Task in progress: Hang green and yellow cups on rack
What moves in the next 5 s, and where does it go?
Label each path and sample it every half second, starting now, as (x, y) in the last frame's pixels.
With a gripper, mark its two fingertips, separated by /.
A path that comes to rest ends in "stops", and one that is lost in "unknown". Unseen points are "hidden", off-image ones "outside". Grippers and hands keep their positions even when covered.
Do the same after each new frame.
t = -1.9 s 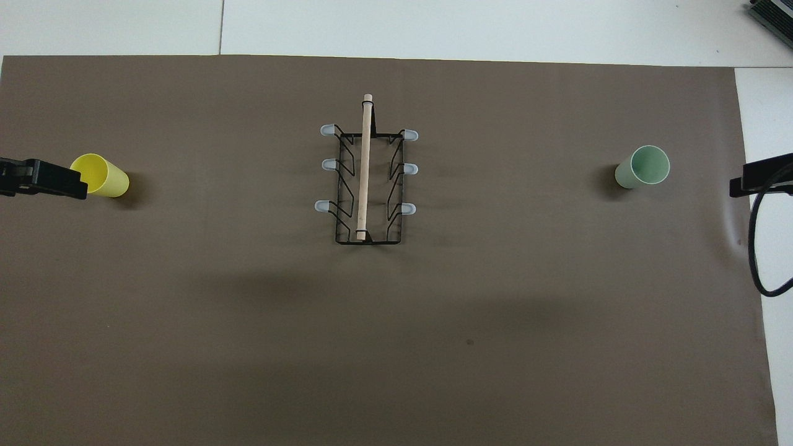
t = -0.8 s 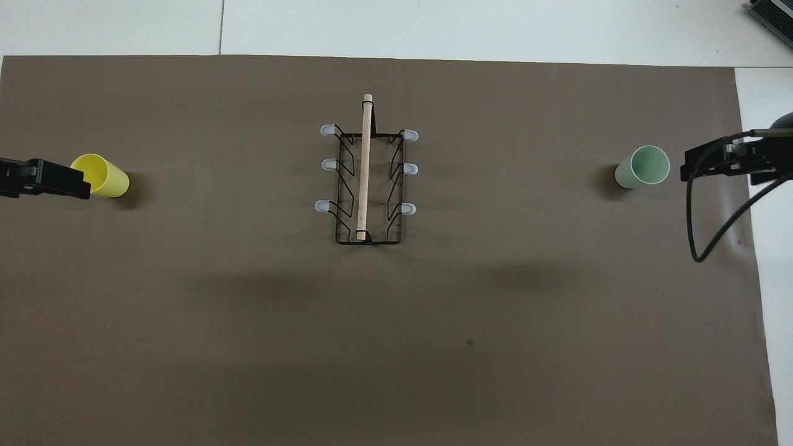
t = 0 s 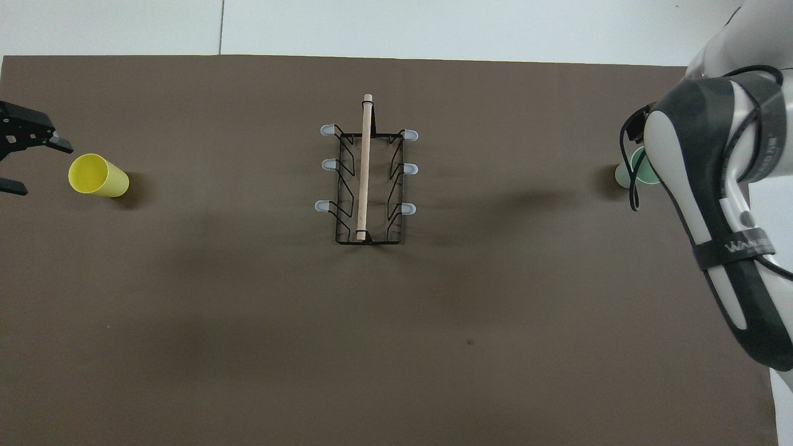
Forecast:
yellow cup: (99, 176) (99, 176) (99, 176) (99, 176) (99, 176) (99, 176) (101, 173) (106, 167) (106, 153) (96, 125) (83, 107)
robot's left gripper: (65, 148)/(22, 187) (57, 142)/(35, 191) (33, 134)/(25, 183) (30, 133)/(35, 178) (42, 140)/(55, 180) (61, 160)/(79, 195) (89, 162)/(109, 196) (108, 151)/(131, 185) (114, 137)/(131, 164) (91, 105)/(108, 137) (84, 85)/(98, 119)
robot's right gripper: (699, 122)/(639, 136) (673, 121)/(626, 157) (675, 139)/(660, 190) (656, 128)/(668, 176) (604, 131)/(617, 174) (598, 144)/(608, 185) (602, 149)/(617, 188) (616, 149)/(634, 186) (631, 146)/(647, 184) (636, 151)/(648, 177) (625, 157)/(631, 185)

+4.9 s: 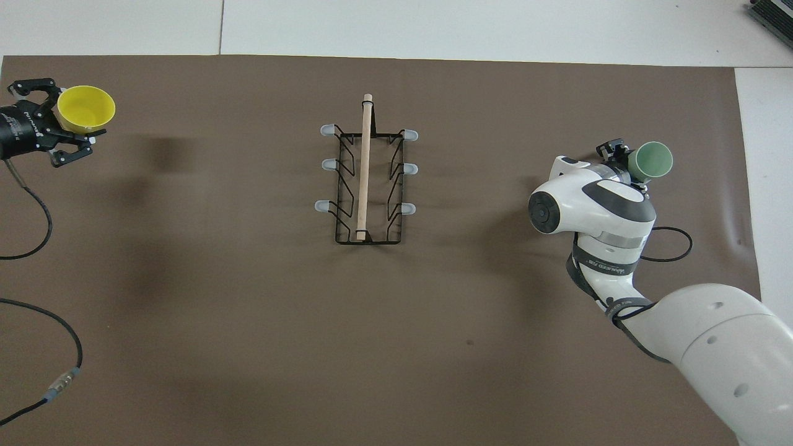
yellow cup: (84, 109) (81, 100) (118, 108) (186, 129) (249, 161) (286, 179) (300, 189) (317, 200) (328, 210) stops
green cup: (647, 164) hidden (543, 138) (492, 128) (448, 132) (440, 146) (434, 154) (431, 164) (428, 176) (418, 185) (401, 196)
robot's left gripper: (87, 89)/(102, 123) (74, 76)/(84, 114) (113, 77)/(107, 114) (186, 102)/(162, 131) (255, 137)/(226, 158) (289, 154)/(258, 172) (307, 166)/(276, 183) (327, 182)/(297, 196) (332, 176)/(287, 197) (307, 143)/(260, 166) (280, 123)/(229, 143)
robot's right gripper: (632, 152)/(642, 179) (598, 160)/(594, 189) (566, 138)/(552, 168) (495, 108)/(472, 136) (445, 115)/(413, 138) (445, 131)/(414, 153) (434, 129)/(405, 155) (435, 144)/(409, 171) (424, 155)/(399, 180) (416, 162)/(391, 186) (397, 177)/(373, 202)

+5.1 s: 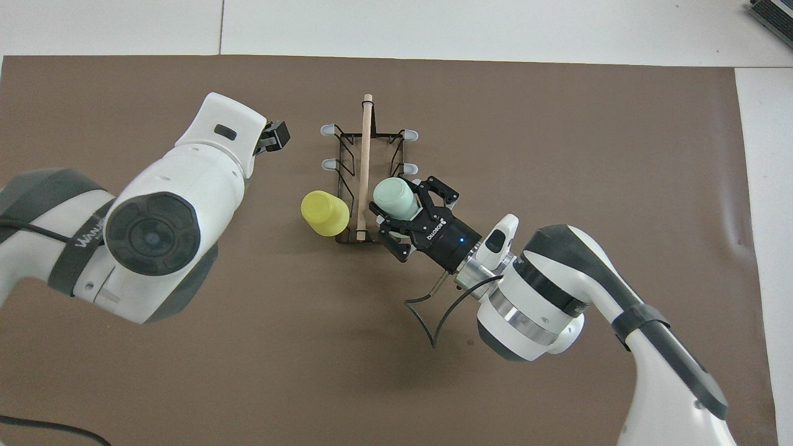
green cup: (396, 199) (393, 202) (397, 207) (403, 214) stops
robot's left gripper: (269, 126)/(215, 142) (202, 143)/(146, 148) (148, 182)/(89, 181) (137, 199)/(77, 195) (131, 200)/(72, 196) (120, 197)/(58, 193) (103, 193)/(37, 188) (108, 197)/(44, 192) stops
robot's right gripper: (395, 179)/(371, 204) (390, 182)/(368, 206) (396, 186)/(375, 210) (399, 194)/(378, 219) (401, 194)/(379, 221) (423, 198)/(392, 230) (441, 199)/(406, 231) (478, 176)/(438, 211) (517, 145)/(481, 187) (534, 121)/(504, 169) (569, 117)/(549, 171)

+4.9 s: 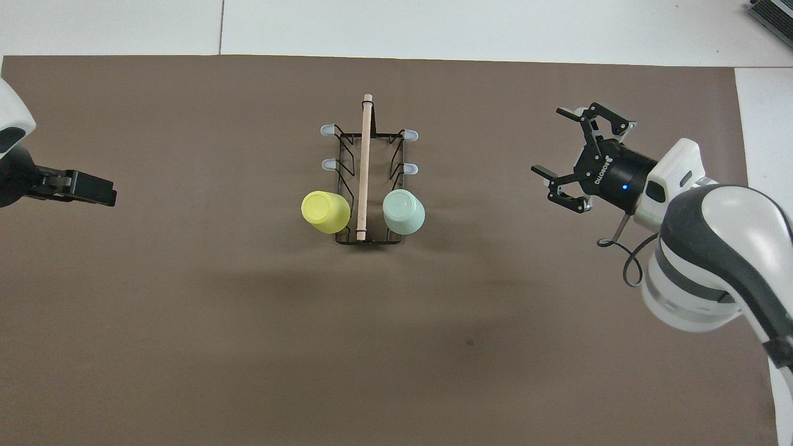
robot's right gripper: (563, 116)/(543, 169) (599, 130)/(583, 185) (618, 156)/(595, 199) (631, 178)/(591, 192) (651, 210)/(601, 204) (681, 235)/(625, 225) (724, 238)/(665, 227) (726, 236)/(667, 220) (681, 209)/(623, 196) (679, 212)/(621, 199) (668, 215)/(609, 203)

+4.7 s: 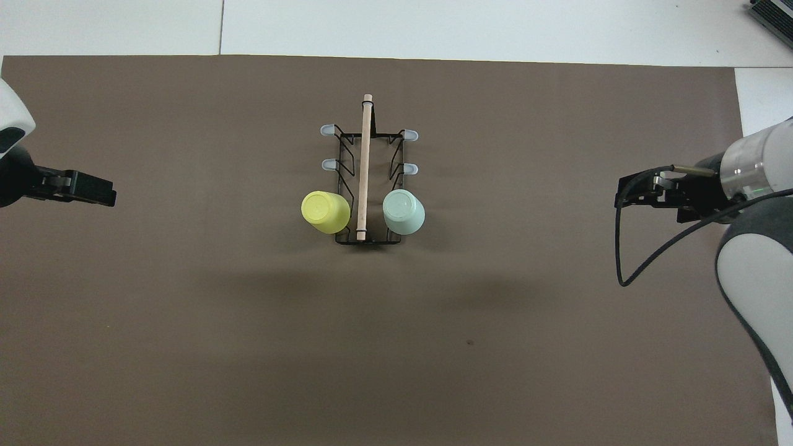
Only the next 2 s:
robot's right gripper: (677, 214)/(619, 201) (670, 214)/(612, 202) (681, 202)/(620, 192) (678, 194)/(618, 186) (677, 194)/(617, 186)

